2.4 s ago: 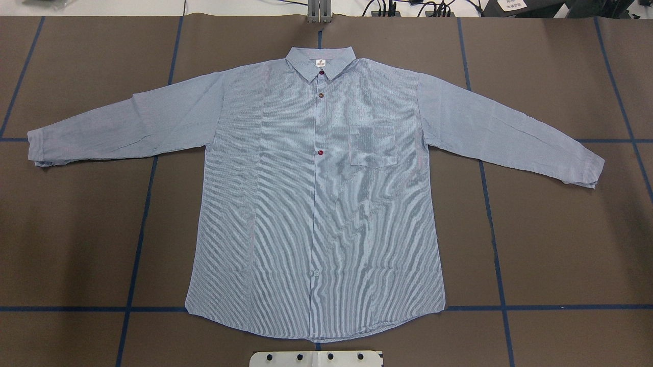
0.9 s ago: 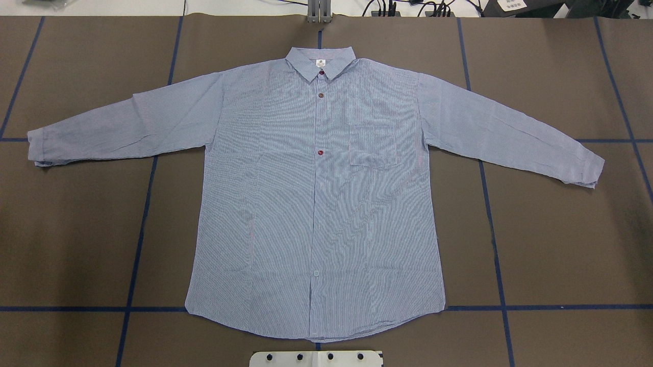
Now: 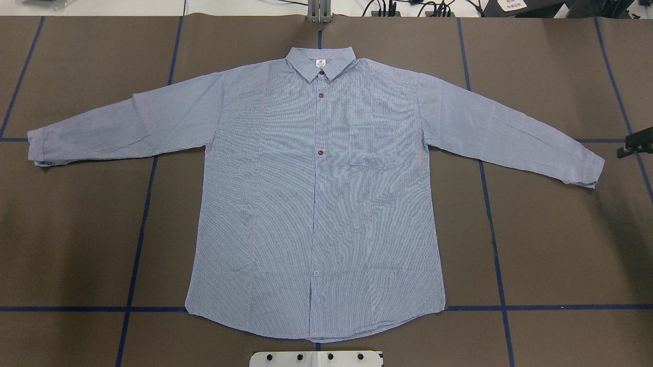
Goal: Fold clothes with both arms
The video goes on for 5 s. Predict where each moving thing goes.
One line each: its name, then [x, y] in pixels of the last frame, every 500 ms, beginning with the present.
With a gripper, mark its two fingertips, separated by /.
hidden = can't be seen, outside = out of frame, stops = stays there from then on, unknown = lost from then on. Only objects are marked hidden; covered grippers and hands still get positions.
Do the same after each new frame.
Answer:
blue striped shirt: [317, 185] [317, 185] [317, 185] [317, 185] [317, 185] [313, 185] [305, 187] [298, 189] stops
robot's right gripper: [619, 155]/outside [576, 161]/[605, 177] [574, 165]/[602, 180] [579, 171]/[601, 183] [586, 176]/[589, 177] [571, 159]/[572, 160] [474, 125]/[474, 125] [350, 113]/[350, 113] [289, 108]/[290, 108] [278, 111]/[278, 111] [247, 102]/[266, 120]

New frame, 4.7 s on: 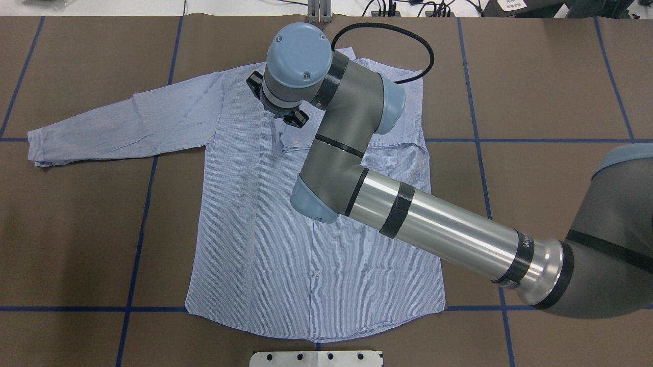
blue striped shirt: [295, 191] [295, 191] [295, 191] [295, 191] [295, 191] [295, 191] [295, 191] [295, 191] [301, 192] [308, 195] [317, 200]
robot's left gripper: outside outside outside outside/[22, 133] [14, 147]/[35, 142] [23, 153]/[40, 149] [29, 156]/[37, 154] [37, 151]/[37, 151] [86, 108]/[86, 108] [213, 105]/[214, 105] [329, 118]/[329, 118]
robot's right gripper: [270, 109]/[275, 113] [238, 97]/[266, 125] [297, 95]/[326, 124] [321, 94]/[349, 122] [324, 92]/[352, 120] [324, 92]/[352, 120] [324, 94]/[353, 121] [323, 91]/[352, 119] [362, 83]/[391, 111] [425, 83]/[456, 108] [445, 90]/[477, 112]

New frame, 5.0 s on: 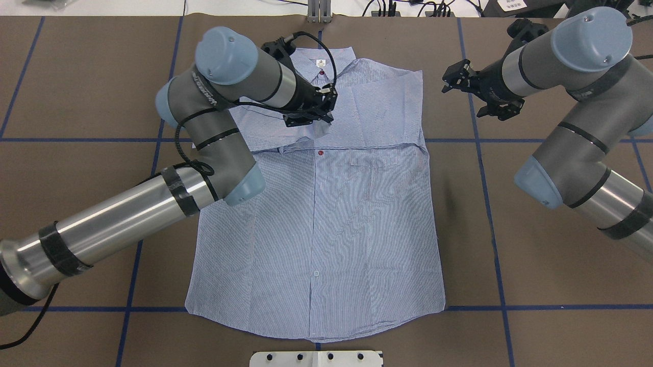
robot's left gripper: [327, 117]/[327, 117] [366, 135]/[366, 135] [375, 150]/[375, 150] [370, 156]/[386, 147] [331, 169]/[362, 151] [277, 175]/[307, 164] [260, 175]/[290, 164] [258, 176]/[288, 165] [255, 177]/[286, 166] stops
robot's right gripper: [445, 90]/[477, 112] [448, 93]/[480, 114] [453, 96]/[485, 117] [455, 100]/[487, 121] [420, 136]/[451, 157] [404, 217]/[435, 241] [412, 266]/[442, 293] [425, 285]/[456, 312] [427, 288]/[458, 313] [428, 290]/[453, 311] [434, 296]/[442, 304]

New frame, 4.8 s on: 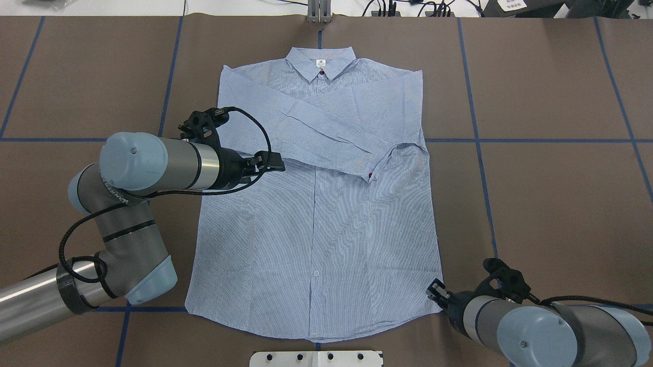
robot's left gripper: [252, 178]/[283, 167] [248, 180]/[278, 168] [224, 203]/[256, 190] [209, 254]/[244, 241] [176, 283]/[212, 268] [178, 297]/[211, 284] [180, 301]/[208, 290] [185, 306]/[207, 297] [185, 309]/[206, 300] [184, 309]/[197, 303] [190, 307]/[191, 307]
robot's right gripper: [430, 292]/[448, 309] [437, 299]/[437, 300] stops

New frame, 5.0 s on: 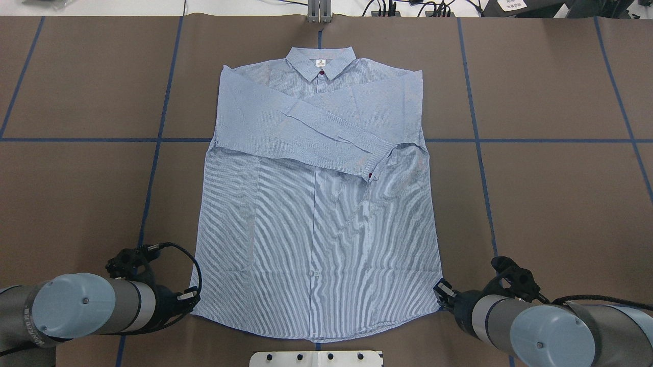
blue striped shirt: [317, 200] [318, 201] [318, 195] [318, 175] [319, 152] [319, 140] [319, 139] [318, 137] [319, 131] [318, 127] [317, 123]
robot's left gripper: [190, 307]/[190, 307] [196, 309]/[196, 308] [192, 297]/[193, 297] [189, 241]/[189, 241] [180, 197]/[181, 197] [165, 179]/[166, 179] [166, 172]/[166, 172] [182, 138]/[183, 138] [195, 109]/[195, 109] [203, 89]/[203, 89] [207, 78]/[207, 78]
robot's right gripper: [442, 300]/[442, 300] [442, 298]/[443, 298] [451, 270]/[452, 271] [455, 217]/[455, 218] [462, 180]/[463, 181] [468, 156]/[469, 156] [464, 141]/[464, 141] [451, 120]/[451, 121] [443, 93]/[443, 93] [436, 83]/[436, 83] [431, 80]/[431, 80]

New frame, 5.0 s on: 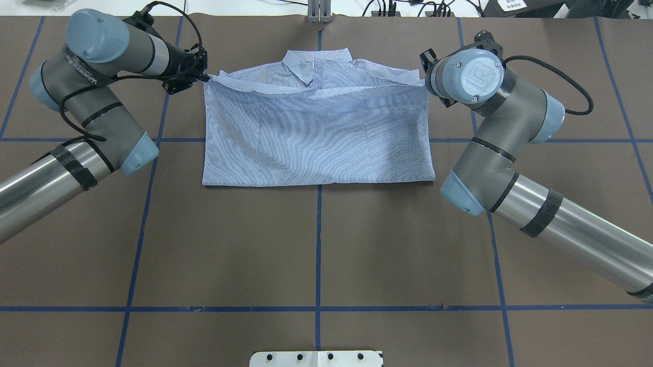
robot's left gripper: [207, 78]/[207, 78] [211, 70]/[211, 70] [208, 69]/[212, 67] [205, 70]/[216, 62] [196, 67]/[207, 58] [190, 74]/[201, 65] stops
robot's right gripper: [431, 80]/[431, 80] [425, 83]/[426, 83] [430, 74]/[431, 74] [431, 70]/[432, 71] [420, 48]/[436, 73] [415, 81]/[433, 113] [417, 131]/[434, 163] [417, 141]/[434, 171] [418, 146]/[434, 176] [418, 149]/[434, 177] [422, 158]/[429, 171]

